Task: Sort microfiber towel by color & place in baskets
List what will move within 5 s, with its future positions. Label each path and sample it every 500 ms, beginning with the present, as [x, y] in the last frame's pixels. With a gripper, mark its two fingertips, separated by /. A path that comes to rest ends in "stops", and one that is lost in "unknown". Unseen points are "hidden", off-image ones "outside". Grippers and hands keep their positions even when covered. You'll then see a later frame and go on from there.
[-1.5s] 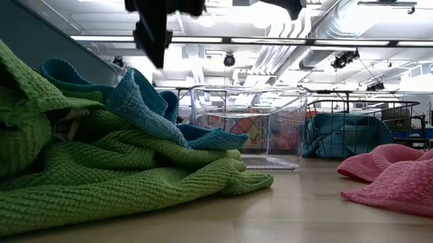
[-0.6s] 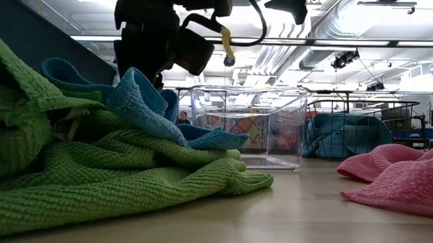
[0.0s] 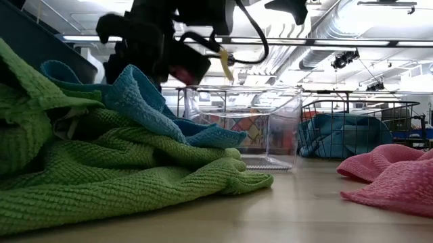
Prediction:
blue microfiber towel: [141, 111] [153, 80] [166, 49] [184, 24] [223, 24] [225, 24] [223, 22] [221, 20] [246, 23] [312, 35] [338, 56]
left gripper: [139, 123]/[145, 120] outside outside outside outside outside outside outside outside [169, 9]/[166, 7] [170, 6]/[167, 4]
right gripper: [265, 7]/[267, 5] outside outside outside outside outside outside outside outside [326, 11]/[330, 12] [323, 32]/[328, 34]

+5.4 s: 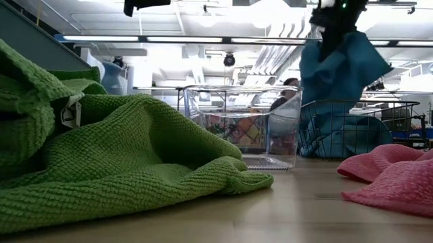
blue microfiber towel: [338, 78] [344, 101] [346, 119] [348, 124] [348, 122] [346, 118] stops
left gripper: [171, 3]/[168, 1] [172, 2]/[169, 0] [173, 1]/[170, 0] [173, 1]/[170, 0] [173, 1]/[170, 0] [173, 1]/[170, 0] [174, 0]/[171, 0] [168, 3]/[165, 1] [162, 7]/[159, 5] outside outside
right gripper: [320, 61]/[324, 62] [328, 92]/[332, 93] [335, 122]/[340, 122] [336, 133]/[342, 132] [330, 128]/[339, 126] [317, 104]/[327, 104] [299, 64]/[308, 75] [283, 5]/[287, 24] outside [309, 11]/[313, 8] [351, 64]/[357, 64]

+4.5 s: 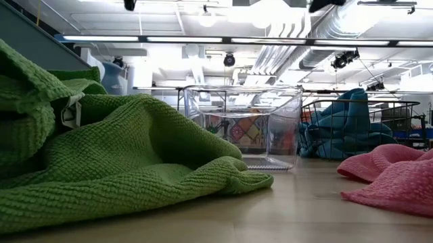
pink microfiber towel: [396, 178] [396, 178] [396, 178] [396, 180] [397, 179] [390, 116] [359, 31] [273, 12] [255, 10] [247, 19] [239, 29]
right gripper: [309, 11]/[313, 8] [351, 64]/[357, 64] [393, 116]/[402, 119] [410, 156]/[425, 161] [417, 167]/[428, 170] outside outside outside outside outside outside

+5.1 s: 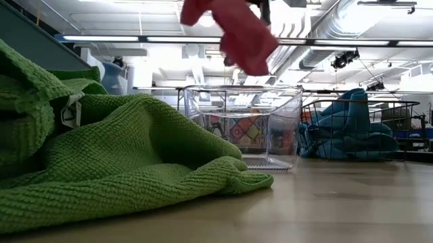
pink microfiber towel: [237, 30] [242, 58] [248, 87] [254, 115] [253, 134] [256, 142] stops
right gripper: outside outside outside [245, 74]/[248, 76] [239, 119]/[244, 120] [244, 138]/[249, 140] [234, 111]/[238, 109] [225, 83]/[227, 78] [268, 61]/[269, 46] [293, 18]/[298, 15] [285, 10]/[289, 8]

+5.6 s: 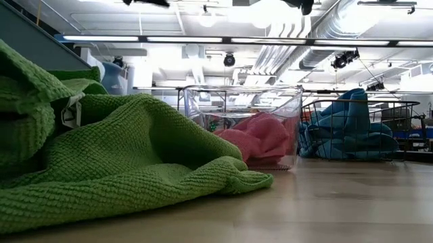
pink microfiber towel: hidden hidden hidden hidden hidden hidden hidden [186, 66] [189, 31] [243, 33] [237, 72]
left gripper: [169, 6]/[166, 3] [158, 92]/[169, 87] [158, 137]/[171, 133] [161, 150]/[174, 147] [163, 153]/[171, 151] [163, 141]/[167, 140] [168, 81]/[171, 80] [179, 19]/[183, 17] outside outside outside
right gripper: [276, 0]/[279, 0] [273, 0]/[276, 0] [267, 1]/[270, 0] [266, 3]/[269, 2] [266, 5]/[269, 3] [266, 5]/[269, 3] [266, 5]/[269, 3] [269, 6]/[272, 4] [280, 3]/[283, 2] [283, 1]/[287, 0] [283, 1]/[287, 0]

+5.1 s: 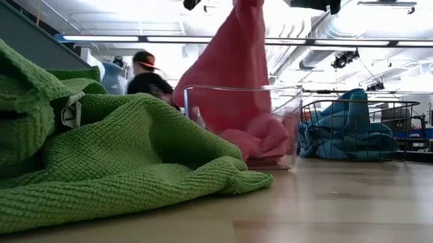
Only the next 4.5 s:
pink microfiber towel: [231, 81] [274, 51] [240, 84] [239, 97] [238, 110] [236, 122] [236, 126] [236, 123] stops
left gripper: outside outside outside outside outside [240, 115]/[244, 113] [237, 127]/[242, 123] [228, 100]/[234, 92] [214, 37]/[221, 26] outside
right gripper: [283, 1]/[287, 0] [283, 1]/[287, 0] [283, 1]/[287, 0] [286, 4]/[289, 3] [290, 8]/[292, 5] [292, 11]/[294, 8] [291, 14]/[293, 12] [291, 13]/[293, 11] [294, 7]/[297, 5] outside

